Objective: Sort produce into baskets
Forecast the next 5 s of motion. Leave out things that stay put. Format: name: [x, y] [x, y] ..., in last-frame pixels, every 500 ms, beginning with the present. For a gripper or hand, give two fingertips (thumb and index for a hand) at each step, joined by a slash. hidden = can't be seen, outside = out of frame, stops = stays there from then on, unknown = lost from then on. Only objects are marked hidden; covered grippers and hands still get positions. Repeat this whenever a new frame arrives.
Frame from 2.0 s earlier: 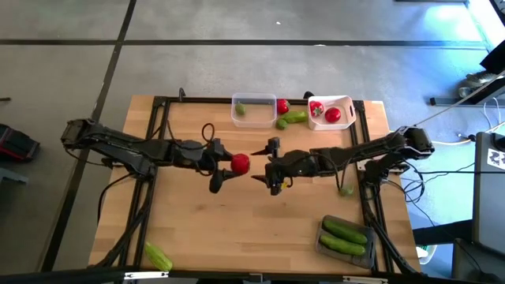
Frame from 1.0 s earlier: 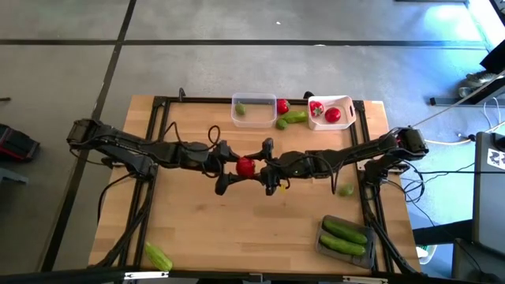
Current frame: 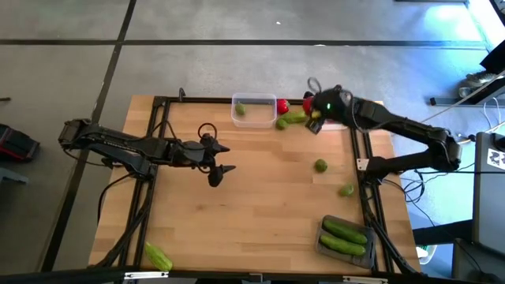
red tomato: [312, 105] [329, 115] [328, 117] stops
human hand: outside outside outside outside outside [324, 276]/[333, 267] [314, 269]/[324, 259] [309, 266]/[320, 254] [304, 262]/[315, 250] stops
robot's right gripper: [310, 110]/[318, 101] [321, 115]/[330, 109] [321, 120]/[330, 114] [320, 121]/[333, 112] [305, 106]/[318, 98] [287, 114]/[296, 101] [281, 111]/[291, 99] [279, 109]/[288, 97] [276, 110]/[285, 97] [277, 113]/[284, 102] [279, 110]/[284, 103]

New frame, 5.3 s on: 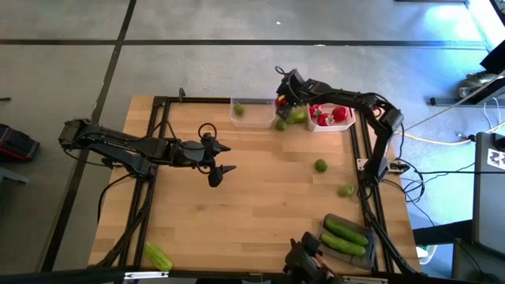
red tomato: [282, 102] [297, 98] [317, 98] [332, 103] [331, 106] [331, 110] [331, 110] hidden hidden hidden [331, 110]
human hand: [305, 264]/[316, 254] [331, 278]/[342, 269] outside outside outside outside outside outside [327, 278]/[337, 268] [323, 276]/[333, 264] [318, 272]/[328, 258]
robot's right gripper: [280, 105]/[286, 97] [295, 102]/[301, 94] [315, 102]/[323, 96] [331, 105]/[340, 100] [328, 107]/[337, 103] [327, 111]/[339, 105] [327, 105]/[342, 96] [307, 111]/[316, 98] [297, 120]/[302, 105] [295, 121]/[299, 106] [296, 123]/[298, 108]

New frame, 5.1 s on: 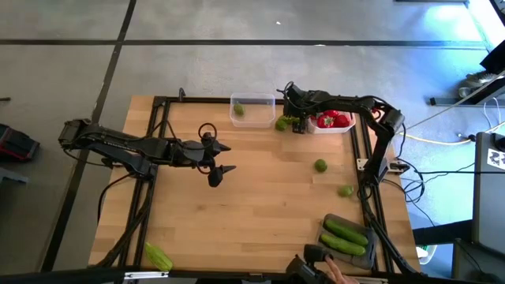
green cucumber: [293, 118] [292, 117] [292, 116] [291, 116] [290, 117] [301, 151] [317, 183] [334, 209] [341, 225] [340, 230] [342, 230]
human hand: [317, 271]/[327, 257] [315, 273]/[326, 261] [312, 276]/[325, 265] [310, 278]/[324, 268] outside outside outside outside outside outside outside
robot's right gripper: [296, 122]/[298, 109] [295, 123]/[297, 115] [296, 121]/[297, 115] [293, 118]/[295, 112] [294, 119]/[296, 112] [306, 154]/[307, 147] [323, 189]/[325, 182] [340, 216]/[341, 209] [347, 235]/[350, 228] [346, 239]/[349, 232] [348, 238]/[354, 228]

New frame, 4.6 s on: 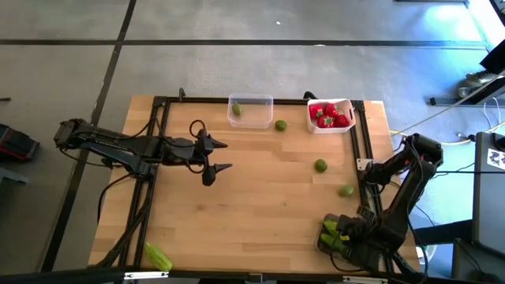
green lime: [320, 166] [320, 166] [320, 166] [320, 166] hidden hidden hidden hidden [275, 134] [266, 108] [261, 103]
robot's right gripper: [346, 239]/[349, 232] [349, 239]/[355, 228] [349, 235]/[356, 221] [333, 201]/[343, 188] [324, 174]/[333, 163] [317, 171]/[325, 160] [317, 167]/[321, 162] [301, 155]/[303, 150] [273, 134]/[275, 129] [265, 108]/[268, 104] [260, 103]/[263, 99]

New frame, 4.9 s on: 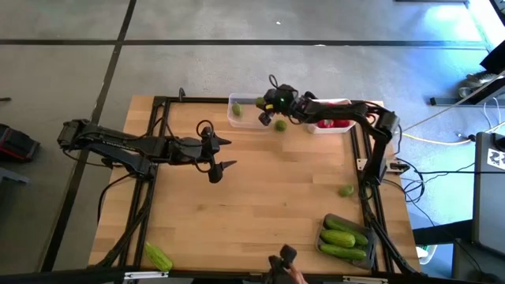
green lime: [281, 125] [281, 125] [281, 125] [281, 125] [281, 125] [281, 125] [280, 121] [271, 110] [265, 106] [263, 114] [261, 118]
human hand: [284, 271]/[290, 264] [286, 268]/[294, 261] [301, 279]/[310, 272] [304, 281]/[312, 275] [306, 282]/[315, 278] outside outside outside [289, 282]/[298, 275] stops
robot's left gripper: [232, 143]/[236, 161] [232, 143]/[236, 161] [231, 143]/[236, 161] [231, 143]/[236, 161] [231, 143]/[236, 161] [231, 143]/[236, 161] [231, 143]/[236, 161] [231, 143]/[236, 161] [231, 143]/[236, 161] [231, 143]/[236, 161] [228, 152]/[231, 170]
robot's right gripper: [260, 103]/[263, 99] [259, 104]/[266, 96] [271, 106]/[277, 97] [281, 120]/[287, 111] [278, 129]/[285, 118] [280, 127]/[286, 119] [284, 120]/[286, 117] [275, 105]/[278, 102] [266, 109]/[268, 106] [264, 115]/[268, 109] [260, 123]/[265, 112]

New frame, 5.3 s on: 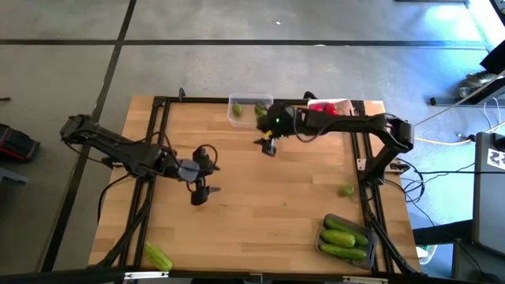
light green cucumber: [158, 256] [158, 256] [158, 256] [158, 256] [159, 256] [162, 249] [174, 227] [199, 197] [219, 186] [233, 184] [236, 184]
robot's left gripper: [220, 169]/[221, 188] [209, 195]/[207, 213] [197, 217]/[195, 236] [172, 239]/[167, 259] [159, 247]/[155, 267] [154, 249]/[152, 260] [165, 226]/[165, 235] [200, 185]/[202, 194] [220, 181]/[222, 191] [234, 179]/[236, 190] [238, 180]/[240, 191]
robot's right gripper: [255, 140]/[257, 128] [253, 165]/[253, 151] [255, 182]/[254, 168] [252, 184]/[253, 170] [252, 185]/[253, 171] [251, 186]/[253, 172] [251, 186]/[253, 173] [249, 197]/[250, 183] [237, 196]/[237, 181] [234, 193]/[234, 177] [234, 190]/[233, 176]

